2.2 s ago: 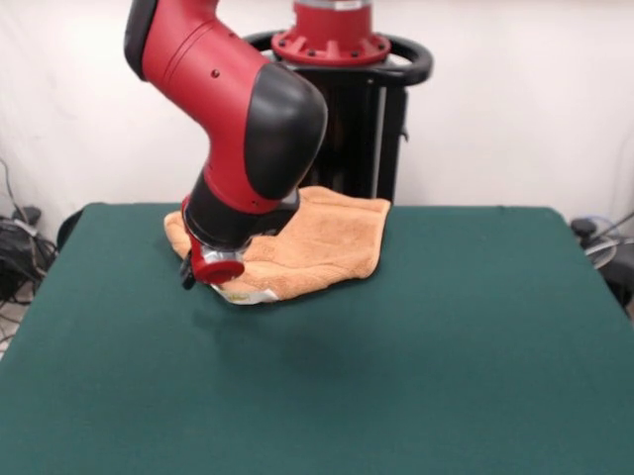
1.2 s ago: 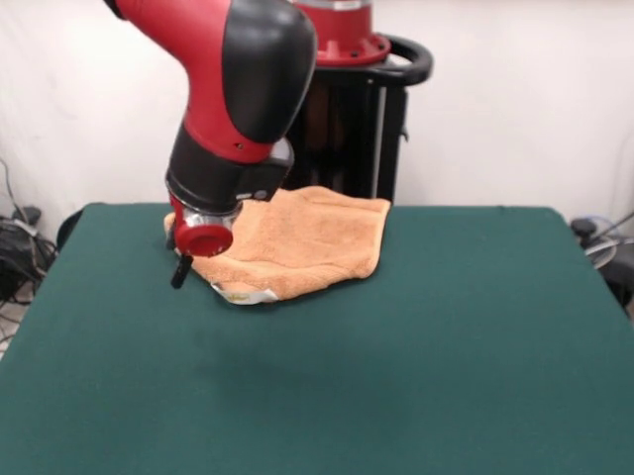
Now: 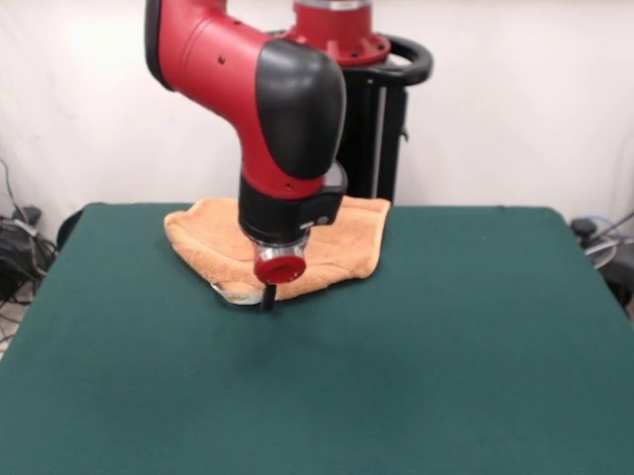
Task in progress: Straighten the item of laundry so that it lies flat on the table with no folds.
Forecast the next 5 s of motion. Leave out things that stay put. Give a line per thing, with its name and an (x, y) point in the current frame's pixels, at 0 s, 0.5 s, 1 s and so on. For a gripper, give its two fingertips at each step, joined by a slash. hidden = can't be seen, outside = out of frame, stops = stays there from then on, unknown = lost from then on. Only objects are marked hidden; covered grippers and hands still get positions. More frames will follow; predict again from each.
orange towel: (277, 243) (277, 243) (276, 243) (276, 243) (273, 242) (272, 242) (275, 243) (278, 246) (278, 251) (276, 260) (272, 269)
gripper: (265, 300)/(258, 275) (262, 302)/(253, 277) (244, 306)/(236, 281) (234, 294)/(234, 294) (226, 292)/(226, 292) (222, 289)/(222, 289) (227, 266)/(227, 266) (241, 258)/(241, 258) (241, 257)/(241, 257) (237, 263)/(237, 263) (233, 284)/(233, 284)

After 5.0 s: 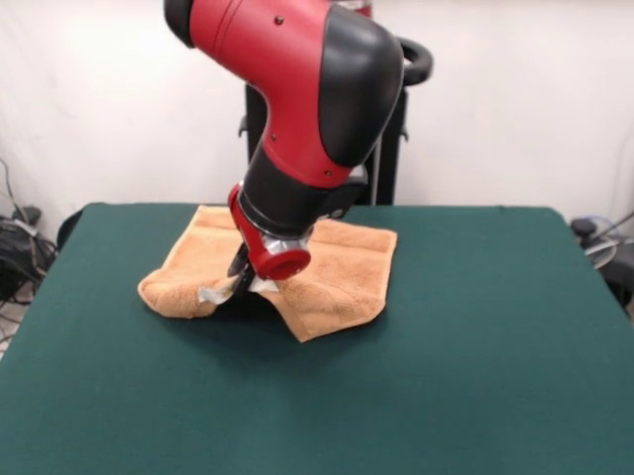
orange towel: (272, 269) (270, 276) (269, 281) (269, 287) (270, 293) (271, 303) (246, 338) (231, 361) (228, 366) stops
gripper: (233, 284)/(233, 284) (233, 298)/(233, 298) (233, 297)/(233, 297) (233, 299)/(233, 299) (249, 306)/(249, 306) (254, 310)/(254, 310) (177, 345)/(177, 345) (151, 341)/(139, 325) (163, 342)/(144, 318) (163, 324)/(141, 301) (50, 263)/(21, 244)

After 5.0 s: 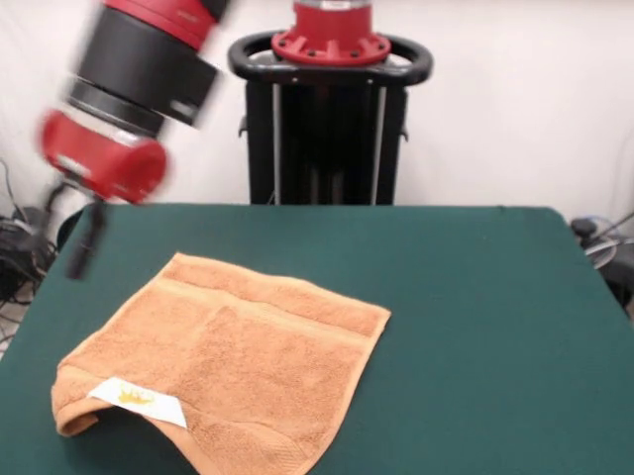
gripper: (50, 263)/(21, 244) (44, 156)/(6, 149) (188, 164)/(154, 165) (210, 219)/(176, 219) (171, 263)/(136, 257) (184, 257)/(153, 251) (191, 257)/(162, 250) (205, 264)/(177, 258) (217, 258)/(191, 251) (220, 243)/(192, 234) (200, 246)/(173, 237)

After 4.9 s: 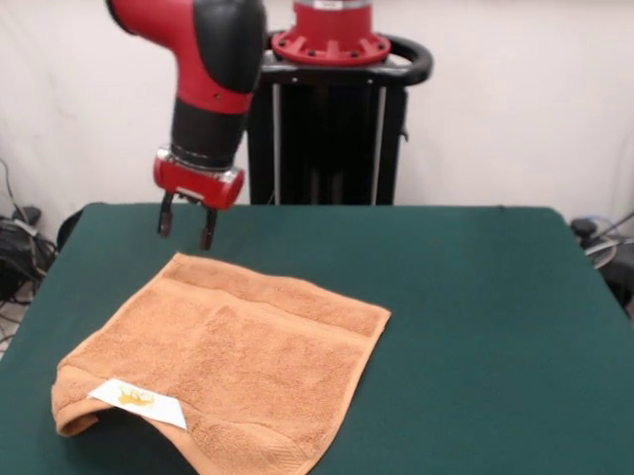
gripper: (204, 246)/(176, 237) (216, 246)/(188, 237) (245, 254)/(215, 246) (273, 255)/(244, 249) (306, 280)/(276, 277) (344, 287)/(315, 285) (347, 286)/(318, 283) (329, 268)/(301, 265) (321, 258)/(293, 254) (313, 261)/(286, 256) (310, 262)/(284, 257)

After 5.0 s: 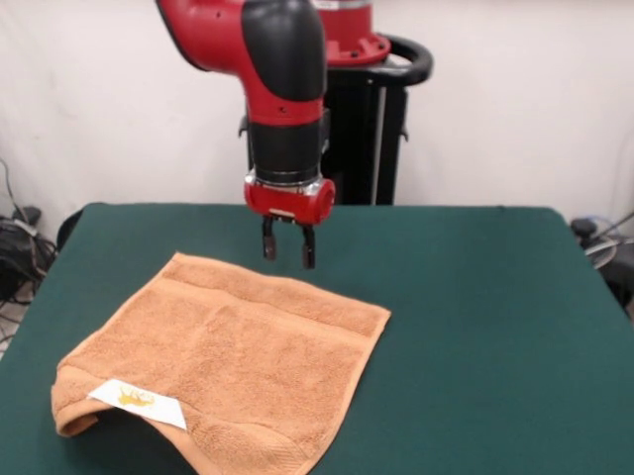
orange towel: (228, 366) (228, 366) (228, 366) (228, 366) (228, 366) (224, 369) (211, 378) (204, 383) stops
gripper: (310, 262)/(284, 257) (294, 272)/(267, 266) (253, 285)/(226, 277) (275, 278)/(249, 270) (284, 278)/(259, 271) (280, 281)/(255, 274) (255, 292)/(229, 284) (254, 292)/(227, 284) (239, 289)/(239, 289) stops

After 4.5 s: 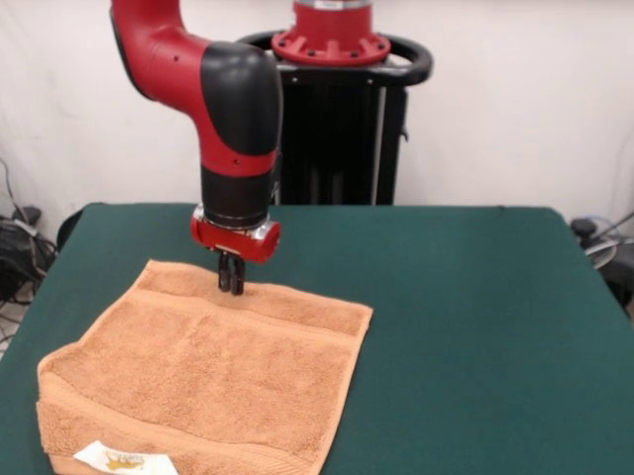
orange towel: (202, 384) (201, 385) (201, 385) (201, 385) (201, 385) (201, 385) (200, 384) (199, 382) (199, 382) (207, 381) (231, 374)
gripper: (238, 290)/(238, 290) (232, 293)/(232, 293) (223, 297)/(223, 297) (227, 304)/(200, 295) (224, 304)/(197, 295) (222, 310)/(196, 301) (210, 310)/(202, 307) (205, 309)/(205, 309) (206, 309)/(206, 309) (219, 307)/(219, 307) (258, 291)/(258, 291)

